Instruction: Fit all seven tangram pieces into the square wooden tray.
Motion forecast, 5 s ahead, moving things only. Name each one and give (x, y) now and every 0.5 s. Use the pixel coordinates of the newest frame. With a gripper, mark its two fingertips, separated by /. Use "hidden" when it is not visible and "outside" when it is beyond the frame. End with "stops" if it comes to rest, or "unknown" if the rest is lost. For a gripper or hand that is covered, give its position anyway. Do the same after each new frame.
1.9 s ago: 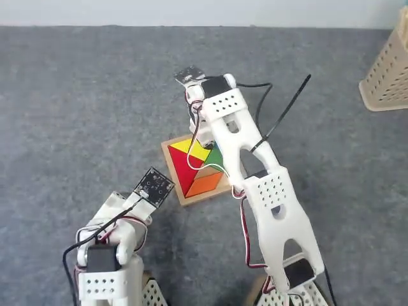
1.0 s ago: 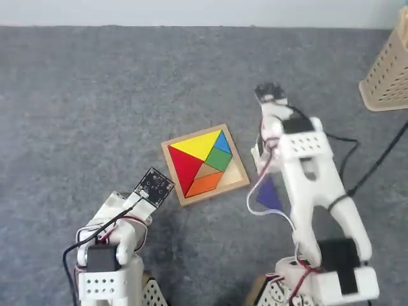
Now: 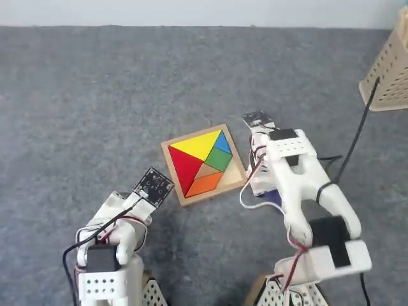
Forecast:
purple triangle piece: (270, 196) (273, 192) (266, 163) (238, 156) hidden hidden hidden (230, 171) (234, 171) (235, 173) (230, 175)
right gripper: (273, 201)/(268, 182) (274, 197)/(271, 185) (266, 169)/(266, 156) (238, 161)/(238, 149) (236, 162)/(237, 149) (233, 162)/(235, 150) (231, 168)/(232, 155) (229, 176)/(231, 163) (232, 172)/(234, 161) (237, 168)/(238, 160) (243, 170)/(242, 164)

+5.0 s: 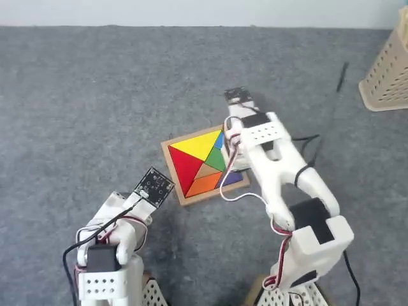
right gripper: (243, 170)/(242, 164) (248, 172)/(246, 165) (270, 188)/(268, 182) (290, 209)/(289, 203) (293, 219)/(292, 213) stops

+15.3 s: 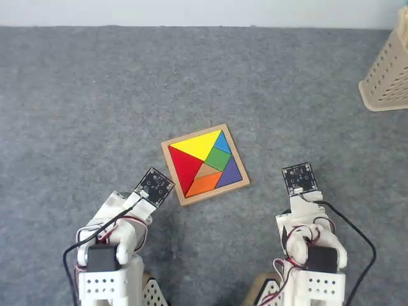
left gripper: (129, 207)/(133, 202) (129, 207)/(133, 202) (129, 207)/(133, 202) (129, 207)/(133, 202) (129, 207)/(133, 202) (129, 207)/(133, 202) (129, 207)/(133, 202) (129, 207)/(133, 202) (130, 207)/(134, 202) (139, 207)/(143, 203) (147, 208)/(152, 204)
right gripper: (293, 221)/(291, 215) (293, 221)/(291, 215) (293, 221)/(291, 215) (293, 221)/(291, 215) (293, 221)/(291, 215) (293, 221)/(291, 215) (293, 221)/(291, 215) (295, 221)/(294, 215) (302, 222)/(301, 216) (300, 222)/(300, 216) (299, 221)/(298, 216)

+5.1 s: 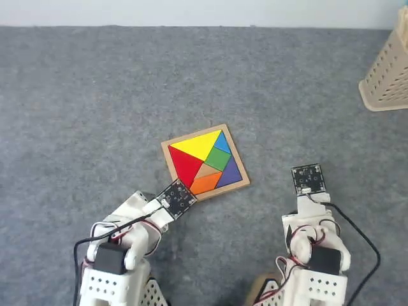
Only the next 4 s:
left gripper: (149, 208)/(154, 205) (136, 207)/(140, 202) (131, 207)/(135, 202) (131, 207)/(135, 202) (131, 207)/(135, 202) (138, 207)/(142, 202) (141, 207)/(145, 203) (149, 208)/(154, 205) (149, 208)/(154, 205)
right gripper: (298, 221)/(298, 215) (298, 221)/(298, 215) (298, 221)/(298, 215) (299, 221)/(298, 216) (300, 222)/(300, 216) (307, 223)/(307, 217) (304, 223)/(304, 217) (293, 221)/(291, 215) (287, 221)/(285, 215)

